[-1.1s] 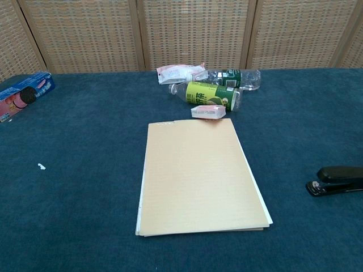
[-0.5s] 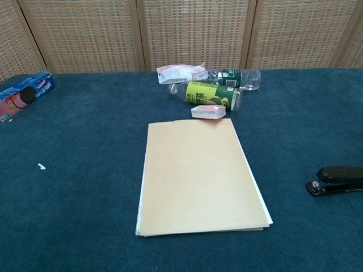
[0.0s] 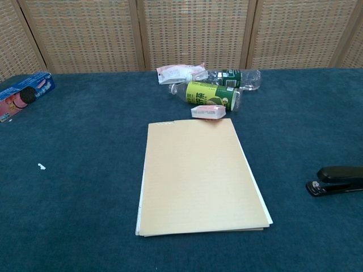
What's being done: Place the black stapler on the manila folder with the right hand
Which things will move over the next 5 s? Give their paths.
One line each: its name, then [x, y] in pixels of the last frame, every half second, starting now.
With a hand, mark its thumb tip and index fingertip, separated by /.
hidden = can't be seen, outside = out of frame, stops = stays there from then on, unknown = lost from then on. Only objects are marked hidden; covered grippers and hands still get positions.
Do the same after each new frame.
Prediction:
black stapler: [341, 180] [341, 180] [341, 180] [341, 180] [341, 179] [328, 162] [261, 140] [204, 153] [199, 170] [200, 177] [200, 177]
right robot hand: outside outside [361, 177]/[335, 130] [349, 192]/[328, 148] [336, 196]/[320, 162] [330, 168]/[319, 157] [258, 149]/[250, 131] [199, 162]/[191, 144] [193, 168]/[179, 141] [238, 156]/[214, 100] [303, 147]/[273, 74]

